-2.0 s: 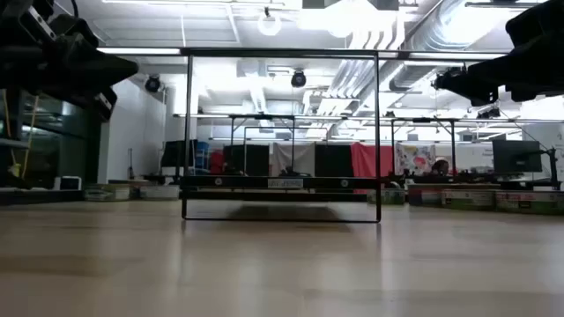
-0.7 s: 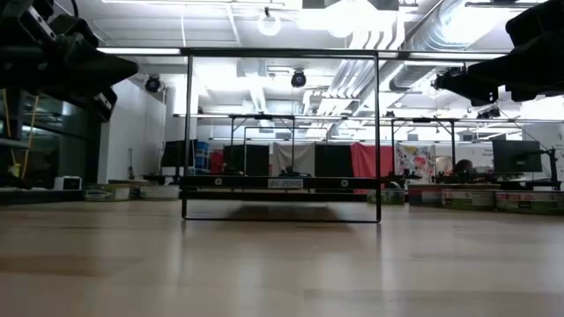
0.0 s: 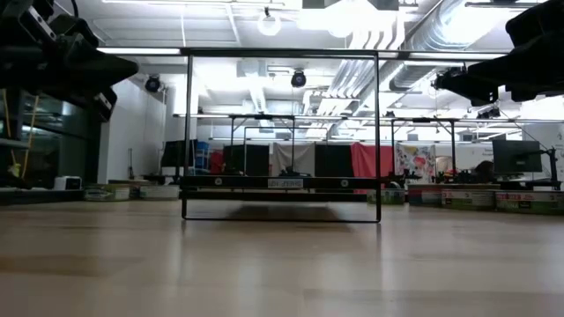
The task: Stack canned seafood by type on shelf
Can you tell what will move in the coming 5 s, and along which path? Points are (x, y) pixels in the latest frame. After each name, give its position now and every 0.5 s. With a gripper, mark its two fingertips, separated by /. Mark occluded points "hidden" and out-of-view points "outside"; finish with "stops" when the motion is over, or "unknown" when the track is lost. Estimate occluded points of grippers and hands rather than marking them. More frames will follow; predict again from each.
green and white tuna can: (531, 202) (531, 202) (531, 202) (531, 202) (531, 202) (531, 202) (531, 202) (531, 202) (531, 202) (512, 202) (486, 203)
robot's left gripper: (136, 70)/(136, 70) (136, 70)/(136, 70) (136, 70)/(136, 70) (136, 70)/(136, 70) (136, 71)/(136, 71) (136, 71)/(136, 71) (139, 59)/(139, 59) (164, 12)/(164, 12) outside outside outside
robot's right gripper: (467, 75)/(442, 86) (467, 75)/(442, 86) (467, 75)/(442, 86) outside/(451, 7) outside/(393, 28) (352, 70)/(367, 90) (475, 147)/(477, 147) (502, 165)/(502, 165) (525, 187)/(525, 187) (483, 185)/(483, 185) (501, 173)/(501, 173)

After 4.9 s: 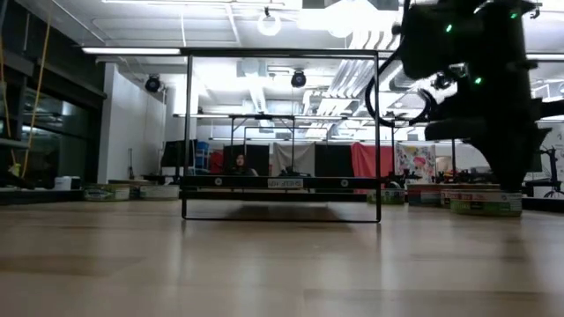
green and white tuna can: (486, 203) (486, 203) (498, 203) (520, 210) (499, 225) (328, 242) (293, 245) (289, 245) (240, 183) (221, 169) (218, 170)
robot's left gripper: outside outside outside outside outside outside (166, 78)/(166, 78) (229, 180)/(229, 180) (178, 221)/(178, 221) (142, 256)/(142, 256) (21, 184)/(21, 184)
robot's right gripper: (513, 188)/(513, 188) (485, 186)/(485, 186) (501, 194)/(501, 194) (519, 197)/(519, 197) (477, 206)/(477, 206) (324, 82)/(324, 82) outside (429, 253)/(429, 253) (314, 118)/(314, 118) (204, 35)/(204, 35) outside

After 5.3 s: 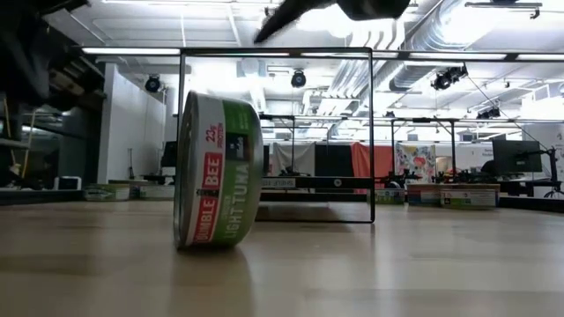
green and white tuna can: (219, 170) (231, 166) (241, 164) (230, 167) (219, 169) (218, 169) (223, 169) (228, 169) (239, 163) (258, 146) (277, 130)
robot's left gripper: (35, 100)/(35, 100) (36, 83)/(36, 83) (35, 83)/(35, 83) (58, 85)/(58, 85) (77, 136)/(77, 136) (98, 110)/(98, 110) (125, 113)/(125, 113) (104, 85)/(104, 85) outside outside outside
robot's right gripper: outside/(258, 46) (213, 73)/(287, 116) (199, 49)/(285, 107) (200, 72)/(281, 123) (196, 85)/(268, 127) (191, 81)/(266, 126) (210, 91)/(282, 133) (205, 78)/(266, 125) (203, 100)/(254, 130) (198, 147)/(241, 165) (235, 100)/(251, 120)

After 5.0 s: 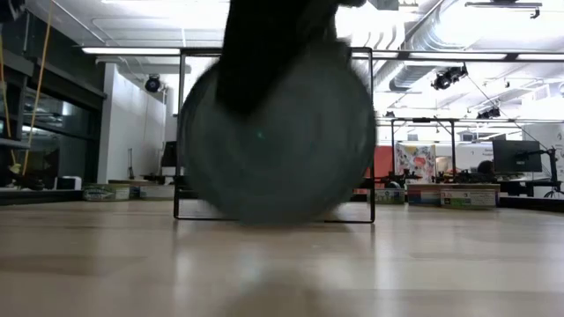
green and white tuna can: (277, 130) (367, 82) (458, 33) (358, 123) (306, 146) (285, 159) (289, 163) (290, 165) (286, 168) (283, 171) (280, 173)
robot's left gripper: outside outside outside (230, 25)/(230, 25) (244, 38)/(244, 38) (236, 44)/(236, 44) (230, 45)/(230, 45) stops
robot's right gripper: (235, 100)/(251, 120) outside (439, 29)/(445, 38) (339, 119)/(345, 128) (294, 142)/(299, 151) (283, 153)/(289, 162) (284, 158)/(295, 171) (285, 146)/(297, 155) (299, 151)/(312, 157) (311, 164)/(312, 164) (304, 170)/(304, 170)

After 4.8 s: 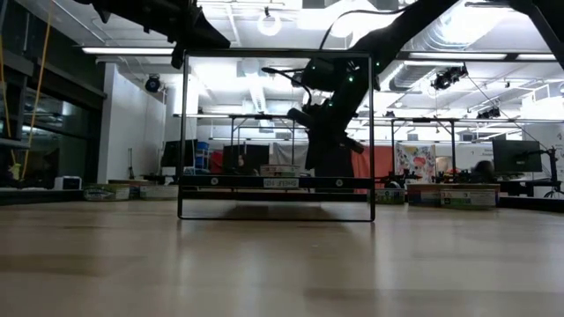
green and white tuna can: (468, 199) (468, 199) (468, 199) (468, 199) (468, 199) (468, 199) (470, 202) (490, 209) (466, 218) (369, 231) (372, 231)
robot's left gripper: (229, 46)/(229, 46) (229, 46)/(229, 46) (226, 45)/(226, 45) (229, 41)/(229, 41) (278, 36)/(278, 36) outside outside outside outside (169, 40)/(169, 40) (311, 117)/(311, 117)
robot's right gripper: (307, 169)/(307, 169) (302, 173)/(302, 173) (303, 171)/(303, 171) (364, 151)/(364, 151) (454, 173)/(454, 173) (465, 187)/(465, 187) (474, 200)/(474, 200) (509, 202)/(509, 202) (481, 216)/(481, 216) (356, 105)/(356, 105) (536, 207)/(536, 207)

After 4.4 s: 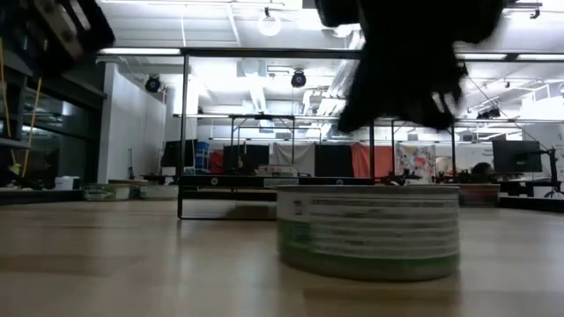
green and white tuna can: (368, 232) (372, 231) (375, 230) (378, 230) (360, 194) (342, 166) (341, 168) (359, 168) (359, 169) (358, 169) (378, 169)
robot's left gripper: outside (309, 106)/(309, 106) (293, 159)/(293, 159) (308, 176)/(308, 176) (284, 203)/(284, 203) (275, 216)/(275, 216) (270, 264)/(270, 264) (290, 242)/(290, 242) (329, 184)/(329, 184) (359, 139)/(359, 139) (262, 72)/(262, 72)
robot's right gripper: (337, 128)/(337, 128) (532, 187)/(532, 187) (493, 214)/(493, 214) (482, 233)/(482, 233) (436, 138)/(436, 138) (367, 59)/(367, 59) (313, 45)/(313, 45) (450, 100)/(450, 100) (355, 147)/(355, 147) (327, 134)/(327, 134) outside

